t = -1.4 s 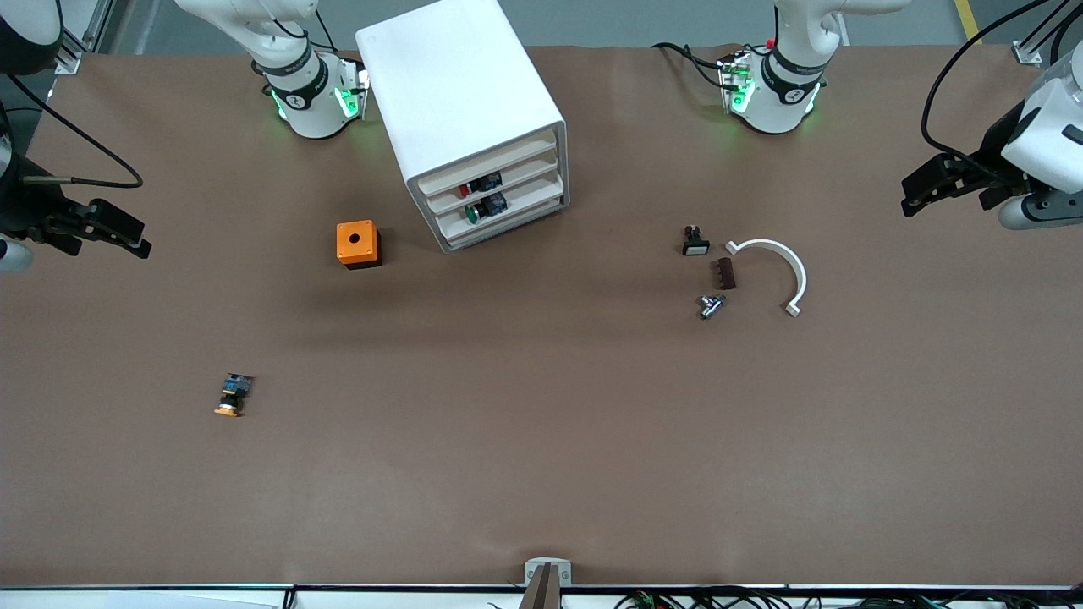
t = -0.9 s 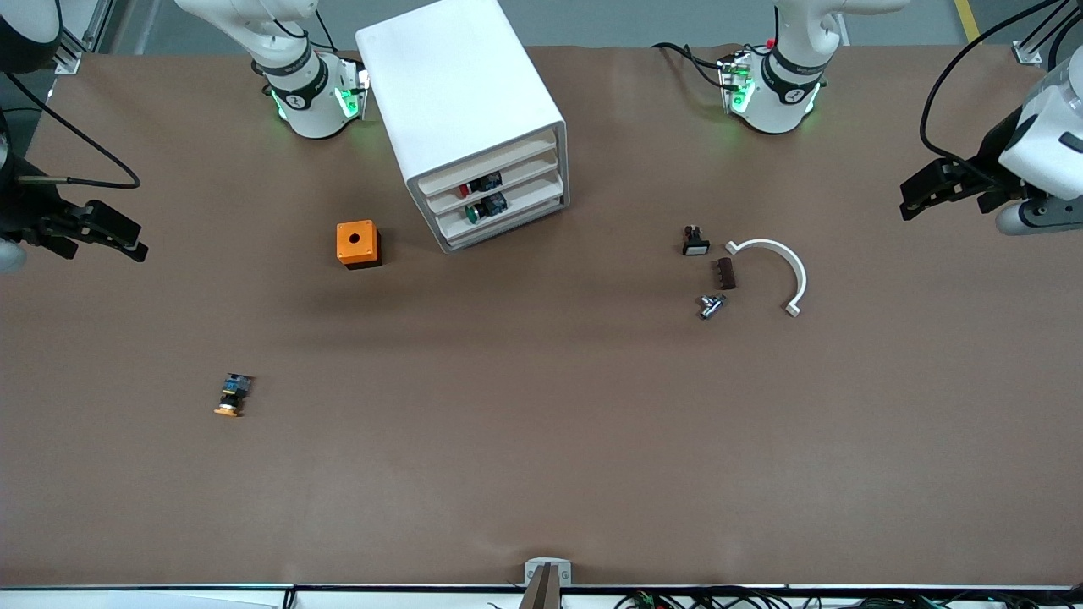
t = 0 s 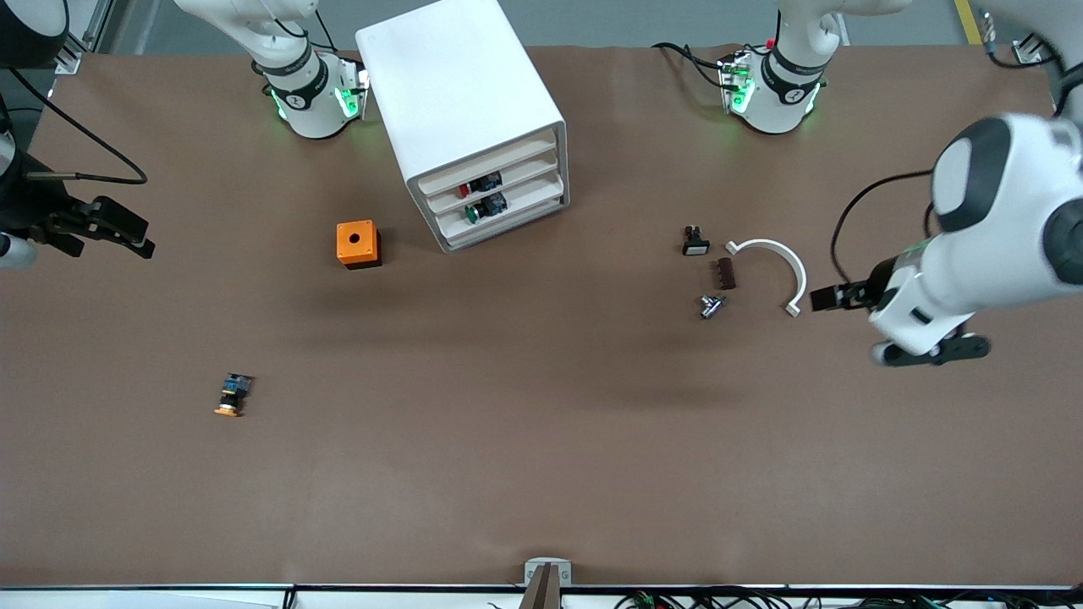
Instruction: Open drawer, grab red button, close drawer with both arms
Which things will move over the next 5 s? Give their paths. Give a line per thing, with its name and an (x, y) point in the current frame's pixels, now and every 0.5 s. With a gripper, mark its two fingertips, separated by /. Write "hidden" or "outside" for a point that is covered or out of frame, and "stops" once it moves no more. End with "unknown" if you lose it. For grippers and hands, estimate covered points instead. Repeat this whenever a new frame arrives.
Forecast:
red push button: (481, 184) (481, 184) (481, 184) (481, 184) (481, 184) (481, 184) (481, 184) (485, 193) (509, 234) (523, 262) (521, 267)
white drawer: (472, 142) (472, 142) (472, 142) (472, 142) (472, 142) (472, 142) (472, 142) (477, 150) (500, 193) (513, 222) (512, 224)
robot's left gripper: (814, 305)/(872, 299) (746, 322)/(795, 307) (665, 324)/(703, 294) (611, 303)/(636, 262) (570, 257)/(576, 215) (552, 223)/(548, 191) (527, 193)/(521, 170) (517, 176)/(515, 171) (543, 228)/(541, 223) (560, 258)/(559, 252) (579, 293)/(575, 261)
robot's right gripper: (84, 251)/(149, 252) (89, 245)/(153, 249) (160, 219)/(216, 239) (216, 200)/(265, 232) (246, 196)/(287, 234) (259, 199)/(299, 237) (293, 206)/(333, 242) (347, 229)/(382, 269) (396, 233)/(429, 273) (453, 230)/(484, 270) (495, 232)/(524, 271)

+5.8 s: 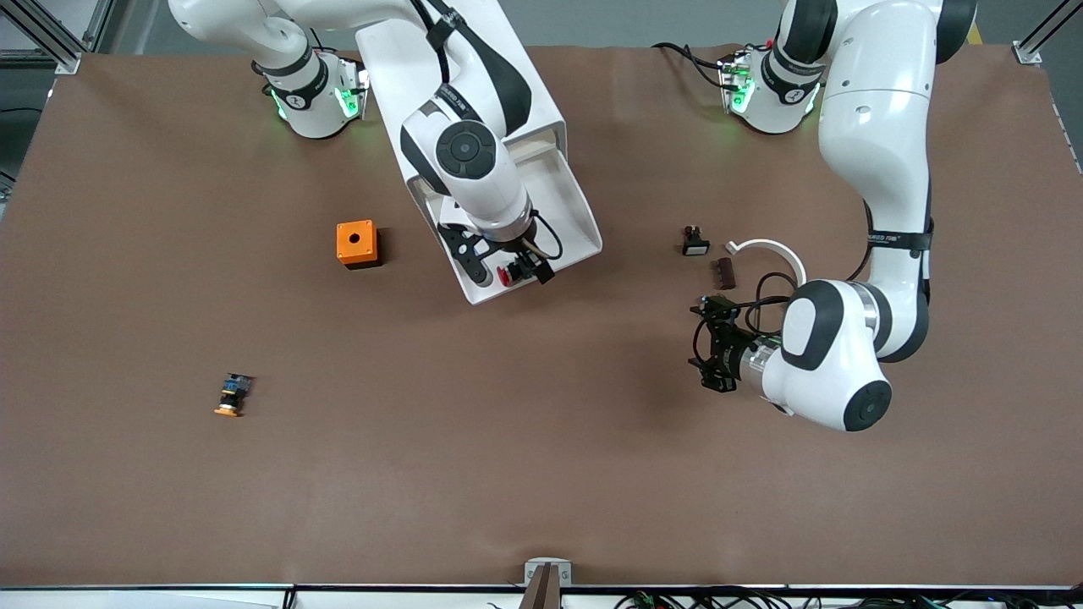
red push button: (520, 269) (518, 269) (503, 272) (421, 315) (336, 358) (294, 387) (274, 400) stops
white drawer: (511, 225) (511, 225) (511, 225) (511, 225) (511, 225) (506, 214) (493, 187) (477, 154) (472, 142) stops
robot's left gripper: (691, 356)/(692, 309) (691, 353)/(713, 306) (686, 348)/(724, 313) (631, 351)/(671, 323) (563, 326)/(606, 306) (535, 296)/(576, 276) (512, 257)/(551, 236) (501, 228)/(540, 208) (492, 215)/(532, 195) (488, 208)/(529, 191) (519, 253)/(562, 234)
robot's right gripper: (515, 239)/(542, 274) (518, 248)/(535, 271) (509, 255)/(521, 271) (451, 281)/(468, 295) (341, 336)/(362, 344) (267, 378)/(286, 381) (274, 386)/(293, 387) (268, 383)/(286, 385) (263, 379)/(289, 381) (225, 393)/(269, 399) (147, 381)/(202, 380)

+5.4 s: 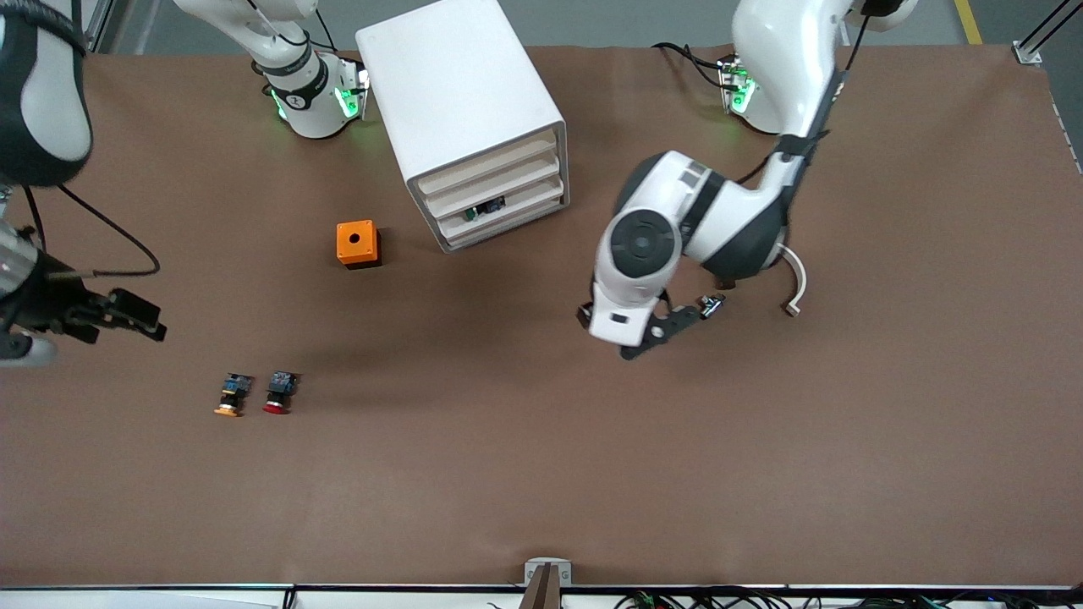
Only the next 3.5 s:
robot's left gripper: (593, 314)/(637, 288) (695, 346)/(742, 317) (817, 315)/(878, 292) (892, 261)/(961, 246) (903, 213)/(972, 201) (887, 202)/(956, 191) (895, 202)/(965, 191) (896, 205)/(966, 195)
robot's right gripper: (98, 338)/(161, 336) (80, 259)/(143, 264) (94, 243)/(157, 247) (91, 241)/(155, 245) (89, 238)/(154, 243) (75, 245)/(138, 253) stops

